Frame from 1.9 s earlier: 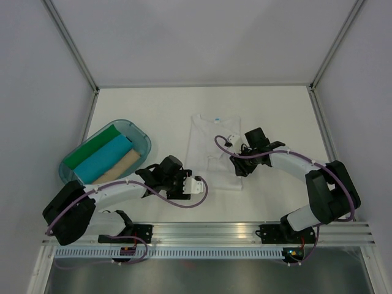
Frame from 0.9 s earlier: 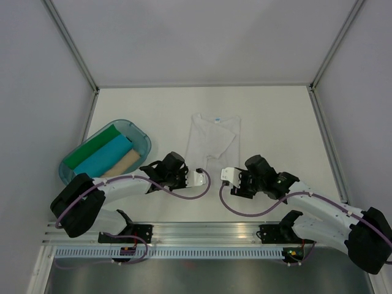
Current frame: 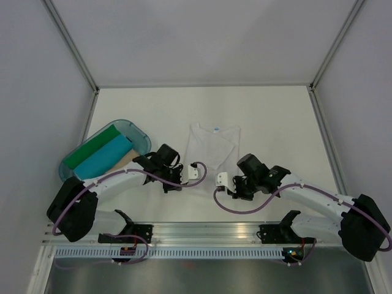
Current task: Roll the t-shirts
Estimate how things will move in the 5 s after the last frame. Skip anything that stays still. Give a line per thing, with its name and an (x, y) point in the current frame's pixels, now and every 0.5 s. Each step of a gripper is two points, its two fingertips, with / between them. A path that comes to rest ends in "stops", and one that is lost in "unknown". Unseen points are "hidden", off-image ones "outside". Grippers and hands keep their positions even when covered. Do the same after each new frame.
white t-shirt: (212, 160) (210, 163) (209, 164) (207, 160) (206, 158) (206, 156) stops
robot's left gripper: (181, 189)/(181, 189) (179, 183)/(179, 183) (180, 177)/(180, 177) (178, 171)/(179, 174) (178, 166)/(179, 167) (174, 155)/(177, 160) (180, 177)/(180, 190) (183, 171)/(183, 184) (184, 172)/(184, 176) (183, 173)/(183, 182) (179, 153)/(184, 163)
robot's right gripper: (234, 197)/(234, 197) (235, 193)/(235, 193) (233, 186)/(233, 183) (231, 177)/(232, 177) (231, 174)/(231, 174) (230, 172)/(231, 171) (231, 166)/(236, 162) (238, 164)/(243, 157) (228, 186)/(230, 175) (227, 186)/(228, 175) (229, 171)/(234, 162)

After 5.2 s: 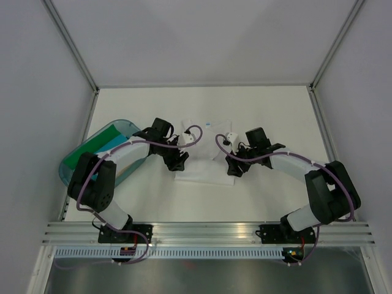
white t-shirt: (205, 154) (205, 154) (205, 156) (203, 160) (204, 158) (205, 156) (206, 156) (206, 155) (206, 154) (205, 155) (205, 172)
robot's left gripper: (180, 159)/(184, 169) (181, 172)/(181, 172) (178, 178)/(178, 178) (175, 180)/(175, 180) (175, 174)/(176, 177) (174, 162)/(176, 166) (181, 179)/(180, 190) (183, 177)/(182, 188) (182, 181)/(182, 181) (180, 184)/(180, 184) (177, 197)/(177, 197)
robot's right gripper: (228, 173)/(233, 165) (228, 173)/(228, 172) (227, 179)/(227, 179) (227, 183)/(227, 183) (227, 181)/(230, 179) (231, 173)/(235, 169) (238, 163)/(244, 155) (234, 195)/(235, 182) (231, 188)/(232, 177) (231, 186)/(231, 186) (233, 202)/(233, 202)

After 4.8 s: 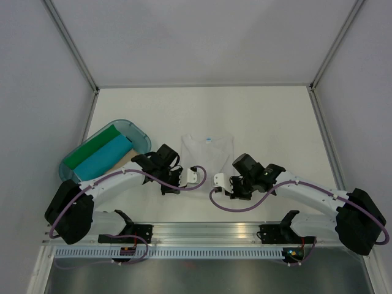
white t-shirt: (206, 167) (204, 177) (201, 173) (199, 170) (198, 168) (198, 167) (199, 166) (199, 165) (198, 164) (197, 167) (196, 176)
robot's left gripper: (179, 193)/(179, 193) (175, 189)/(175, 189) (173, 178)/(173, 178) (172, 173)/(173, 175) (168, 152)/(172, 157) (169, 176)/(169, 190) (172, 178)/(172, 181) (173, 179)/(173, 179) (175, 180)/(175, 180) (173, 184)/(173, 184) (171, 194)/(171, 194)
robot's right gripper: (232, 197)/(232, 197) (231, 196)/(231, 196) (227, 181)/(228, 177) (225, 177)/(225, 177) (225, 176)/(225, 176) (225, 175)/(225, 175) (225, 175)/(227, 171) (227, 172)/(232, 160) (223, 195)/(224, 181) (223, 184)/(223, 184) (226, 199)/(226, 199)

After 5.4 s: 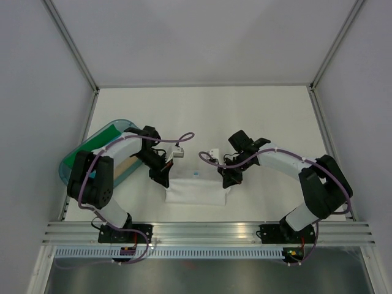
robot's left gripper: (168, 186)/(168, 186) (166, 185)/(166, 185) (166, 185)/(166, 185) (165, 185)/(165, 185) (164, 193)/(164, 193) (162, 191)/(163, 192) (161, 181)/(163, 186) (162, 160)/(165, 169) (165, 166)/(168, 176) (158, 181)/(161, 189) (157, 171)/(163, 182)
robot's right gripper: (224, 186)/(224, 186) (221, 186)/(223, 179) (219, 187)/(221, 181) (218, 194)/(218, 194) (218, 199)/(218, 199) (218, 193)/(219, 193) (219, 185)/(226, 180) (229, 161)/(241, 146) (222, 151)/(230, 143) (222, 178)/(228, 174) (220, 176)/(232, 172)

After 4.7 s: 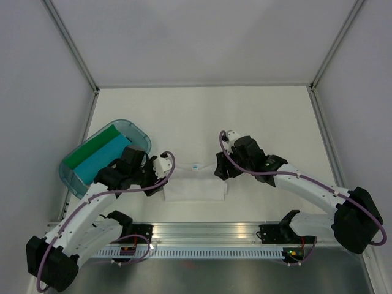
white t-shirt: (195, 182) (195, 182) (195, 182) (194, 185) (194, 190) (194, 192) (194, 191) stops
robot's left gripper: (157, 175)/(163, 188) (160, 175)/(165, 186) (170, 180)/(173, 189) (172, 192)/(173, 193) (171, 196)/(171, 196) (170, 201)/(170, 201) (170, 198)/(171, 201) (170, 195)/(171, 199) (169, 189)/(170, 194) stops
robot's right gripper: (215, 173)/(225, 168) (218, 179)/(229, 175) (218, 189)/(228, 186) (218, 190)/(220, 189) (220, 196)/(220, 196) (224, 202)/(224, 202) (223, 193)/(230, 193) (229, 168)/(239, 163) (215, 190)/(220, 179) (213, 211)/(215, 198) (214, 215)/(214, 202)

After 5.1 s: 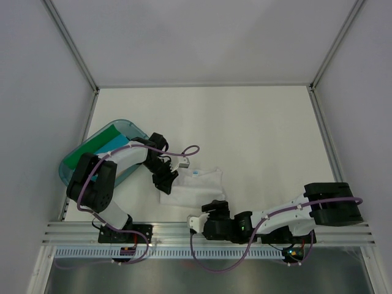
white t-shirt: (192, 189) (193, 187) (192, 186) (191, 186) (189, 185) (189, 185) (191, 184) (191, 185) (188, 199) (186, 211) (186, 205)
robot's left gripper: (169, 189)/(170, 193) (169, 189)/(170, 193) (168, 180)/(169, 189) (164, 176)/(166, 188) (163, 189)/(161, 206) (163, 190)/(159, 203) (165, 188)/(162, 198) (164, 192)/(164, 192) (160, 202)/(160, 202) (158, 203)/(158, 203) (158, 194)/(158, 194)
robot's right gripper: (213, 214)/(213, 201) (215, 202)/(215, 199) (215, 202)/(215, 202) (214, 203)/(214, 203) (211, 201)/(211, 201) (211, 201)/(211, 201) (211, 201)/(211, 201) (211, 201)/(211, 201) (208, 213)/(208, 213) (208, 221)/(208, 221) (211, 202)/(211, 202)

